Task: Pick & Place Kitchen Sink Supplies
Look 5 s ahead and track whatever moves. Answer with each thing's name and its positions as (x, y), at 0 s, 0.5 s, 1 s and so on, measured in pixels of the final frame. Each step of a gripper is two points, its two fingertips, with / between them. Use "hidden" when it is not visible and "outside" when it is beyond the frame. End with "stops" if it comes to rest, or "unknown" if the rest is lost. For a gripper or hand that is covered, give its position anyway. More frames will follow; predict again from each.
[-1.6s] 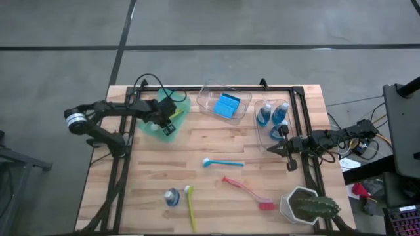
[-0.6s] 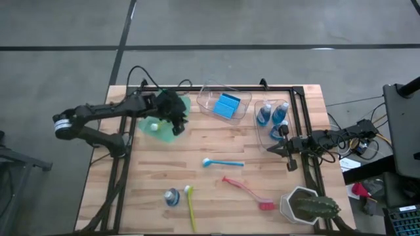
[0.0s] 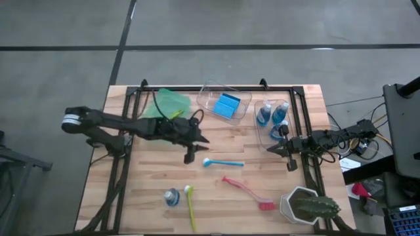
blue dish brush: (222, 163) (222, 163) (222, 163) (222, 164) (223, 164) (222, 160) (217, 149) hidden (168, 107) (167, 111) (167, 113)
robot's left gripper: (209, 141)/(209, 147) (221, 149)/(221, 155) (225, 155)/(225, 160) (224, 162)/(223, 167) (224, 164)/(224, 165) (225, 161)/(225, 162) (211, 142)/(211, 143) (180, 113)/(181, 114) (162, 102)/(163, 103) (162, 109)/(163, 110) (165, 110)/(166, 111)

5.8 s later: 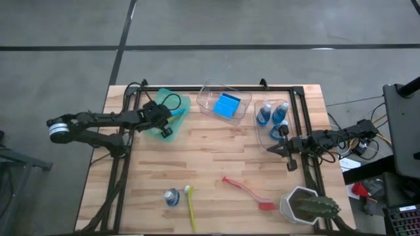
robot's left gripper: (169, 115)/(169, 117) (170, 113)/(171, 114) (186, 126)/(186, 127) (194, 146)/(193, 149) (198, 171)/(195, 176) (206, 178)/(203, 183) (203, 200)/(199, 205) (200, 199)/(196, 203) (200, 201)/(196, 204) (196, 206)/(191, 209) (194, 209)/(189, 211)

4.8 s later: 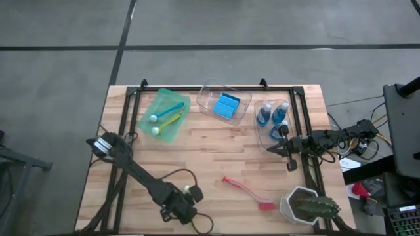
long green dish brush: (190, 208) (196, 196) (201, 184) (199, 167) (185, 144) (172, 121) (164, 107) (165, 109) (165, 110) (165, 116) (166, 118)
robot's left gripper: (193, 208)/(189, 211) (194, 209)/(190, 210) (201, 201)/(200, 201) (205, 163)/(205, 163) (187, 119)/(187, 120) (165, 97)/(165, 98) (168, 103)/(169, 104) (166, 103)/(166, 103) (170, 109)/(170, 110) (167, 117)/(167, 118) (167, 115)/(168, 117)

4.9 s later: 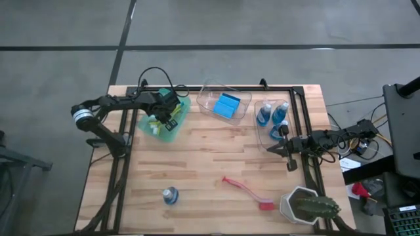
pink dish brush: (250, 193) (250, 193) (250, 193) (250, 193) (250, 193) (250, 193) (250, 193) (250, 193) (248, 190) (237, 176) (226, 161)
robot's left gripper: (167, 116)/(168, 117) (165, 111)/(167, 115) (189, 110)/(191, 115) (215, 136)/(213, 144) (227, 154)/(226, 161) (241, 171)/(238, 177) (242, 179)/(239, 185) (240, 182)/(238, 188) (237, 183)/(236, 185) (229, 176)/(228, 179) (211, 150)/(210, 153)

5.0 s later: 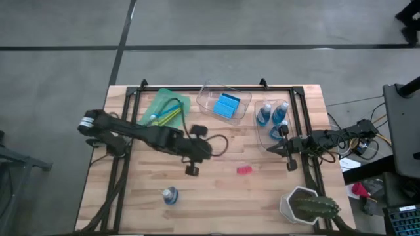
pink dish brush: (226, 161) (196, 113) (169, 90) (167, 99) (167, 107) (167, 110) (167, 113) (167, 114) stops
robot's left gripper: (211, 150)/(210, 153) (177, 110)/(178, 114) (152, 99)/(155, 101) (155, 109)/(158, 111) (157, 116)/(160, 118) (157, 118)/(160, 120) (158, 120)/(160, 122) (158, 120)/(160, 122) (157, 119)/(161, 122) (157, 117)/(162, 121) (166, 117)/(170, 121)

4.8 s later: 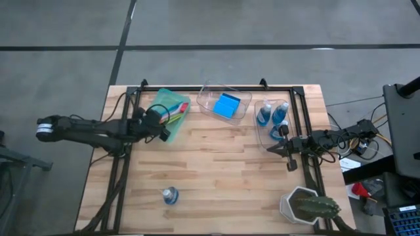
robot's left gripper: (162, 115)/(167, 120) (172, 121)/(173, 121) (173, 127)/(173, 127) (169, 141)/(169, 141) (162, 153)/(162, 153) (162, 160)/(161, 161) (170, 169)/(167, 176) (171, 180)/(172, 187) (170, 190)/(173, 199) (167, 198)/(170, 206) (167, 198)/(169, 206)

